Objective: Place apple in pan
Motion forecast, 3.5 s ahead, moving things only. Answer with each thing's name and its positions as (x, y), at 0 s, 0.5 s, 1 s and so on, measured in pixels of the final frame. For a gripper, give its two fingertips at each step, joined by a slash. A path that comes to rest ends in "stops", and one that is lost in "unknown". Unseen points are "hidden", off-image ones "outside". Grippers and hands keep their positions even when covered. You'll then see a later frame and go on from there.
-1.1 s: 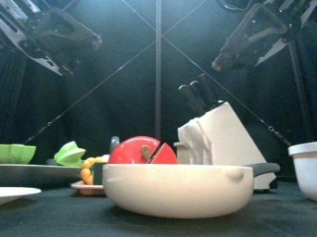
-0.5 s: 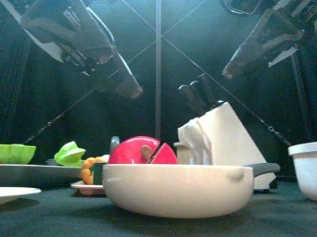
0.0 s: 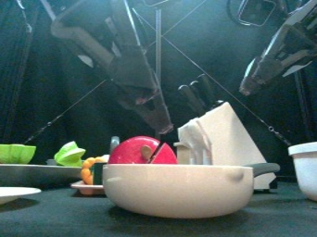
red toy apple: (143, 168) (143, 168) (142, 167) (142, 167) (144, 162) (146, 153) (150, 157) (153, 165)
left gripper: (143, 100)/(167, 130) (141, 126)/(164, 139) (138, 152)/(161, 147) (136, 177)/(158, 156) (145, 163)/(161, 148) (152, 139)/(165, 131) (150, 118)/(164, 122) (146, 98)/(162, 114)
right gripper: (242, 91)/(246, 94) (245, 90)/(249, 93) (248, 89)/(252, 92) (251, 88)/(255, 91) (251, 88)/(256, 91) stops

